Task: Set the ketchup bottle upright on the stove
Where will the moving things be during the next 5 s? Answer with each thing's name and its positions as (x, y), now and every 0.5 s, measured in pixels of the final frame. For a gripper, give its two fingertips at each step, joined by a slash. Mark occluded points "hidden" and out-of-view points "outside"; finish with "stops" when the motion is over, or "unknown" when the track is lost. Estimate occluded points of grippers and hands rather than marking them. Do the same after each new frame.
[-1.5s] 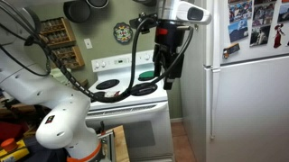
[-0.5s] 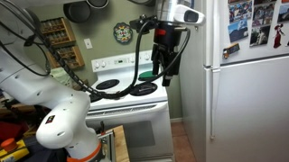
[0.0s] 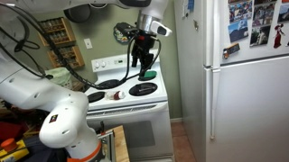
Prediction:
gripper: (141, 77)/(134, 68) (140, 77)/(133, 68) (134, 73)/(123, 68) (131, 76)/(118, 74) (135, 77)/(121, 77) (133, 74)/(119, 75) (127, 75)/(115, 78) (121, 80)/(112, 84) (119, 81)/(111, 86) (118, 83)/(110, 87) (115, 86)/(107, 91)

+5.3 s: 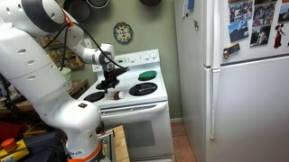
ketchup bottle with white cap: (115, 95) (115, 95) (115, 95) (115, 95) (115, 95) (115, 94) (116, 89) (116, 84) (116, 83) (116, 82) hidden
gripper: (114, 88)/(107, 93) (113, 90)/(107, 95) (114, 91)/(108, 96) (114, 93)/(108, 98) (114, 94)/(110, 98) (115, 92)/(111, 96) (116, 86)/(110, 91) (117, 82)/(111, 86) (118, 82)/(112, 86) (116, 79)/(109, 82) (115, 80)/(108, 83)

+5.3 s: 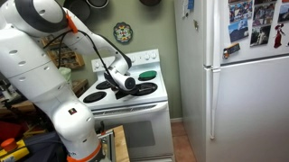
gripper: (117, 82)/(109, 84) (119, 81)/(111, 84) (116, 81)/(108, 84) (115, 83)/(107, 85) (118, 83)/(110, 84) (120, 79)/(112, 80) (117, 79)/(110, 80) (116, 77)/(108, 79) (116, 76)/(109, 78) (117, 77)/(110, 79) (119, 75)/(112, 77)

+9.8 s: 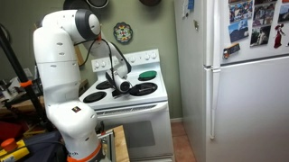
gripper: (115, 80)/(108, 81) (115, 80)/(108, 81) (117, 78)/(110, 80) (119, 75)/(112, 76) (120, 70)/(113, 72) (119, 74)/(111, 76) (118, 77)/(110, 78) (117, 74)/(109, 76) (117, 74)/(110, 76) (119, 74)/(112, 76) (120, 76)/(112, 78)

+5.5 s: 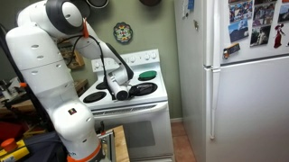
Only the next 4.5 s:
gripper: (120, 80)/(112, 81) (119, 82)/(111, 83) (120, 82)/(110, 84) (121, 81)/(110, 83) (118, 74)/(107, 76) (117, 73)/(107, 75) (116, 75)/(106, 76) (120, 72)/(109, 73) (127, 68)/(114, 70) (128, 61)/(116, 63)

